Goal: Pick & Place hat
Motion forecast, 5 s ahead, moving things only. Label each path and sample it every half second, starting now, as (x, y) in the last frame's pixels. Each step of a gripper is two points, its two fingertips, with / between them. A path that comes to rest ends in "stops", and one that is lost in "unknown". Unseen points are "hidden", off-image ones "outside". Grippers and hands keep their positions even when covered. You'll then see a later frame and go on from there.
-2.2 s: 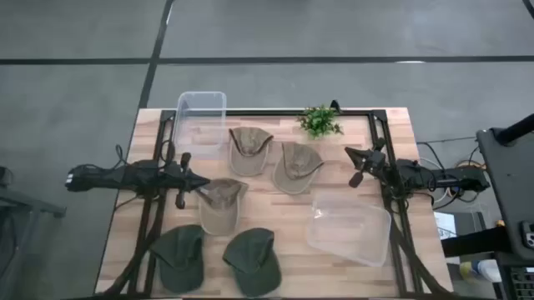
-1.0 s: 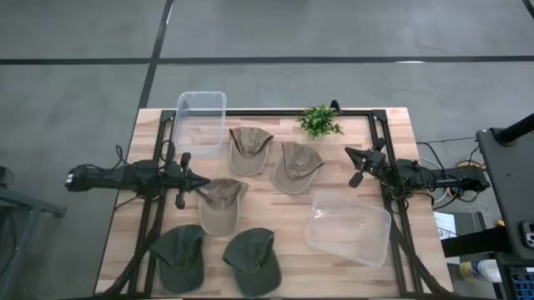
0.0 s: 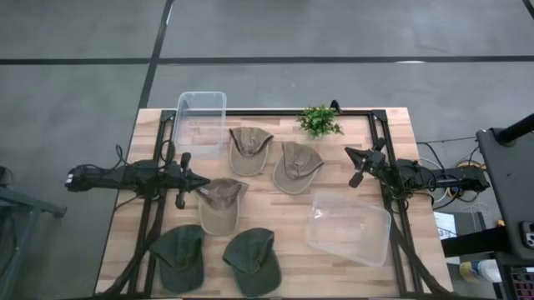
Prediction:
robot's right gripper: (345, 148)/(345, 148) (345, 148)/(345, 148) (345, 148)/(345, 148) (334, 162)/(335, 161) (321, 165)/(325, 164) (299, 172)/(309, 169) (302, 175)/(314, 172) (308, 182)/(321, 180) (302, 183)/(313, 181) (306, 180)/(307, 179) (307, 173)/(307, 173)

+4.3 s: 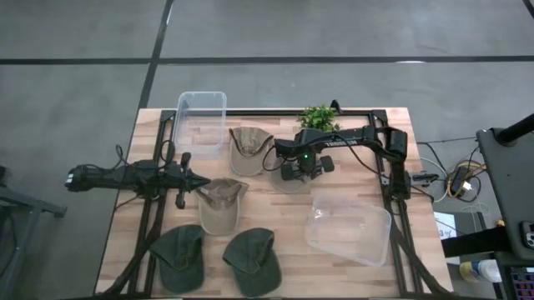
tan baseball cap: (294, 167) (297, 163) (300, 160) (303, 157) (318, 183) (333, 209) (345, 224) (346, 226) stops
robot's right gripper: (303, 181)/(310, 180) (306, 178)/(306, 177) (312, 165)/(313, 165) (327, 152)/(327, 152) (341, 178)/(341, 178) (360, 207)/(360, 207) (371, 215)/(371, 215) (369, 215)/(369, 215) (364, 218)/(369, 208) (361, 217)/(366, 208) (332, 186)/(339, 181)

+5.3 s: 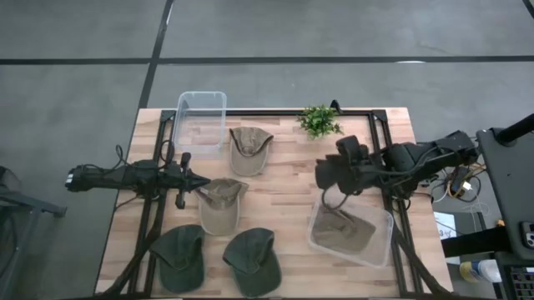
robot's left gripper: (210, 183)/(210, 183) (210, 183)/(210, 183) (210, 183)/(210, 183) (210, 183)/(210, 183) (210, 182)/(210, 182) (205, 171)/(205, 171) (209, 166)/(208, 169) (221, 186)/(221, 189) (204, 195)/(208, 197) (190, 205)/(197, 208) (195, 209)/(201, 212)
robot's right gripper: (316, 160)/(324, 157) (290, 147)/(296, 144) (280, 148)/(285, 146) (282, 162)/(282, 161) (283, 172)/(283, 172) (283, 176)/(283, 176) (286, 177)/(286, 177) stops

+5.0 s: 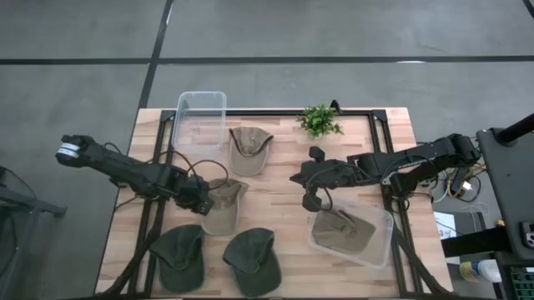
tan baseball cap: (220, 205) (224, 207) (232, 205) (244, 190) (248, 159) (243, 133) (237, 123) (235, 119) (235, 120) (234, 122) (242, 125)
robot's left gripper: (195, 209)/(201, 212) (203, 211)/(208, 213) (214, 209)/(214, 209) (224, 193)/(225, 193) (233, 167)/(233, 167) (229, 145)/(230, 145) (222, 133)/(223, 133) (222, 130)/(222, 130) (224, 132)/(224, 132) (226, 134)/(227, 136) (227, 137)/(233, 147)
robot's right gripper: (290, 179)/(290, 179) (290, 180)/(290, 180) (290, 180)/(290, 180) (286, 177)/(286, 177) (284, 174)/(284, 174) (282, 168)/(282, 168) (280, 160)/(283, 151) (271, 154)/(276, 143) (265, 145)/(270, 135) (266, 135)/(266, 135) (275, 123)/(275, 123)

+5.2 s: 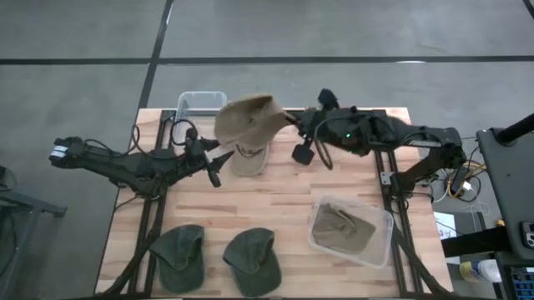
tan baseball cap: (249, 123) (304, 146) (317, 192) (332, 219) (344, 229) (347, 233) stops
robot's left gripper: (227, 140)/(233, 150) (227, 143)/(233, 153) (227, 143)/(233, 153) (228, 143)/(233, 153) (228, 143)/(233, 153) (228, 143)/(234, 153) (228, 143)/(234, 153) (228, 143)/(234, 153) (232, 159)/(236, 168) (231, 170)/(238, 175) (224, 164)/(233, 168)
robot's right gripper: (288, 118)/(288, 118) (333, 144)/(333, 143) (340, 187)/(340, 187) (355, 215)/(355, 215) (368, 225)/(368, 225) (368, 226)/(369, 224) (360, 233)/(368, 224) (349, 228)/(357, 218) (319, 193)/(326, 181) (311, 175)/(318, 162) (309, 174)/(316, 160)

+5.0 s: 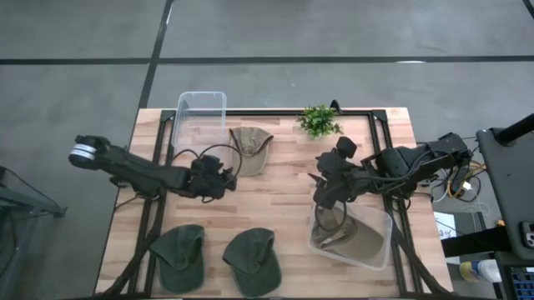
tan baseball cap: (249, 150) (249, 150) (246, 150) (263, 157) (266, 138) (264, 121) (262, 117) (259, 115) (262, 116) (251, 127) (285, 137)
robot's left gripper: (224, 164)/(233, 168) (226, 163)/(235, 166) (231, 164)/(236, 166) (244, 164)/(244, 164) (243, 154)/(243, 155) (239, 137)/(239, 138) (237, 137)/(237, 137) (236, 136)/(236, 136) (236, 137)/(237, 137) (238, 137)/(239, 140) (241, 142)/(243, 144)
robot's right gripper: (309, 174)/(316, 160) (308, 175)/(314, 160) (307, 175)/(313, 161) (307, 176)/(313, 161) (303, 178)/(309, 164) (291, 168)/(299, 154) (275, 162)/(283, 147) (272, 155)/(280, 141) (271, 149)/(277, 138) (277, 141)/(277, 140) (311, 133)/(311, 133)

